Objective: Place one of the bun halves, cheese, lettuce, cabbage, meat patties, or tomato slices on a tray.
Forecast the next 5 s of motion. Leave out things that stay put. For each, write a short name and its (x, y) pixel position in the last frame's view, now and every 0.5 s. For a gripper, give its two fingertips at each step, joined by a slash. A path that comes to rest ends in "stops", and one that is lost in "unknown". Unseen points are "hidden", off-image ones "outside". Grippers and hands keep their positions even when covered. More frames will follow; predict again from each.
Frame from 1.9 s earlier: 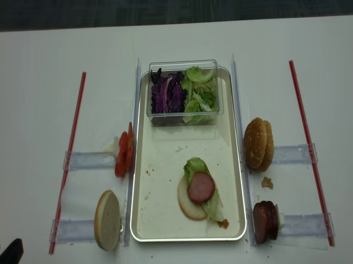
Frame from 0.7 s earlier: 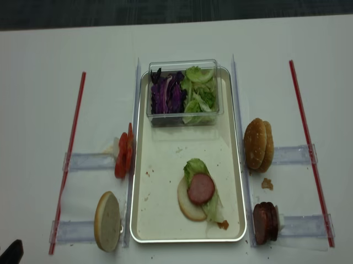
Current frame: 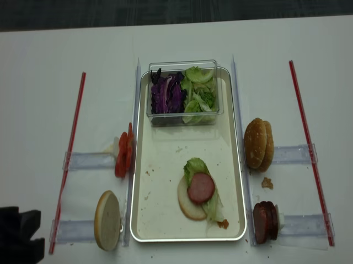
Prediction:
black robot gripper: (22, 242)/(43, 240) (37, 179)/(58, 178) (53, 115)/(73, 116) (68, 73)/(88, 74) (78, 68)/(96, 68) (99, 60)/(116, 60) (129, 62)/(145, 62) (150, 84)/(165, 83) (156, 89)/(170, 88) (156, 105)/(169, 103) (156, 106)/(169, 104)

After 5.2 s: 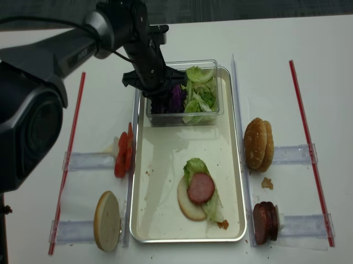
purple cabbage strip: (164, 95) (164, 95) (164, 84) (163, 72) (165, 77) (175, 107) (185, 136) (192, 167) (192, 191) (200, 189) (203, 188)
black robot gripper: (157, 106)/(168, 104) (161, 105)/(165, 104) (162, 93)/(166, 92) (162, 80)/(166, 79) (162, 85)/(166, 85) (171, 116)/(175, 116) (179, 147)/(183, 148) (185, 178)/(189, 180) (184, 204)/(189, 206) (194, 201)/(198, 203) (196, 200)/(200, 201)

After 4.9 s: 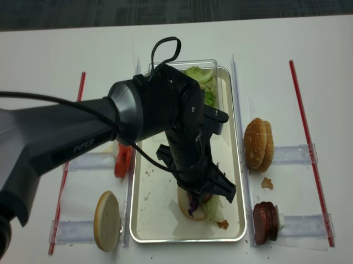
black robot gripper: (196, 200)/(200, 202) (197, 197)/(201, 199) (197, 197)/(201, 199) (194, 196)/(198, 197) (195, 196)/(199, 198) (193, 196)/(203, 200) (188, 194)/(209, 204) (182, 182)/(209, 195) (172, 159)/(199, 170) (157, 140)/(183, 150) (131, 124)/(158, 129)

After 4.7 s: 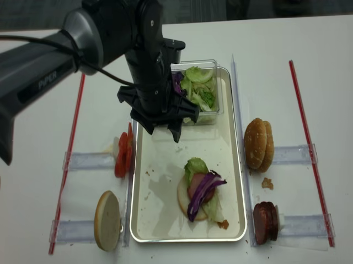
black robot gripper: (151, 135)/(177, 142) (116, 115)/(143, 119) (81, 95)/(109, 95) (63, 92)/(93, 90) (57, 100)/(87, 99) (45, 130)/(76, 129) (28, 175)/(62, 173) (12, 220)/(48, 218) (2, 233)/(37, 234) (0, 232)/(32, 236) (0, 238)/(31, 241)

